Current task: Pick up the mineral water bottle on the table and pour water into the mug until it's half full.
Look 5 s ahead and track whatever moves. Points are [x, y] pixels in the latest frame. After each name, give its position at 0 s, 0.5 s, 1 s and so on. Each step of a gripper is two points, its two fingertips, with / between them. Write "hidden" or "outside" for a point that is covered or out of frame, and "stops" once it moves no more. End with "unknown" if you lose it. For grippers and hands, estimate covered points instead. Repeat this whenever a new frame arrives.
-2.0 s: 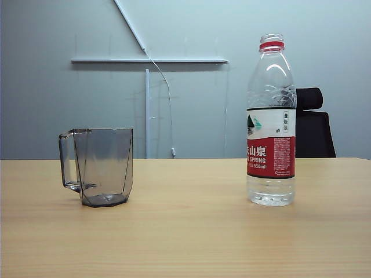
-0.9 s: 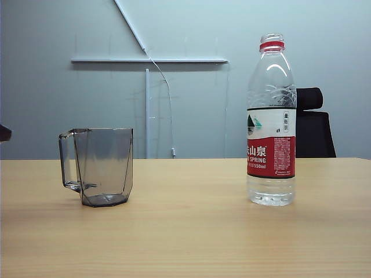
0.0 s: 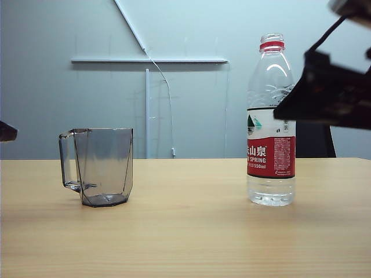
clear water bottle with red label: [271, 122] [271, 122] [272, 122] [273, 122] [251, 100] [200, 97] [180, 100] [178, 110] [181, 120] [181, 116] [183, 115]
robot's left gripper: [21, 134]/[21, 134] [21, 132]/[21, 132] [21, 132]/[21, 132] [20, 120]/[20, 120] [10, 108]/[10, 108] [1, 109]/[1, 109] outside outside stops
robot's right gripper: [277, 115]/[325, 121] [256, 139]/[300, 144] [240, 136]/[282, 141] [252, 137]/[278, 139] [235, 119]/[259, 116] [194, 118]/[210, 106] [178, 127]/[187, 108] [182, 139]/[185, 117] [188, 139]/[188, 116] [189, 131]/[188, 107] [192, 131]/[188, 107]

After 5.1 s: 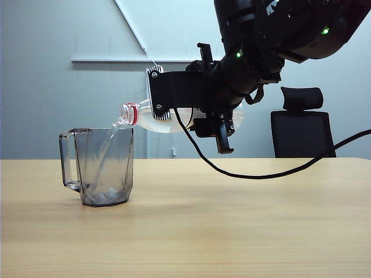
clear water bottle with red label: [183, 115] [184, 112] [184, 107] [185, 107] [190, 95] [213, 64] [258, 117] [268, 121] [274, 121] [278, 121] [278, 121]
robot's right gripper: [192, 130]/[188, 106] [192, 128]/[188, 104] [193, 120]/[188, 96] [193, 122]/[189, 99] [191, 122]/[195, 100] [193, 80]/[215, 80] [236, 128]/[262, 132] [238, 131]/[278, 136] [264, 122]/[312, 130] [271, 106]/[320, 119] [331, 29]/[333, 30]

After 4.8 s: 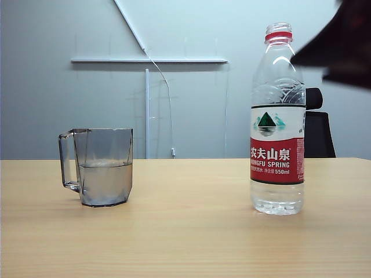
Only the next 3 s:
robot's right gripper: [291, 63]/[326, 79] outside outside outside outside outside outside

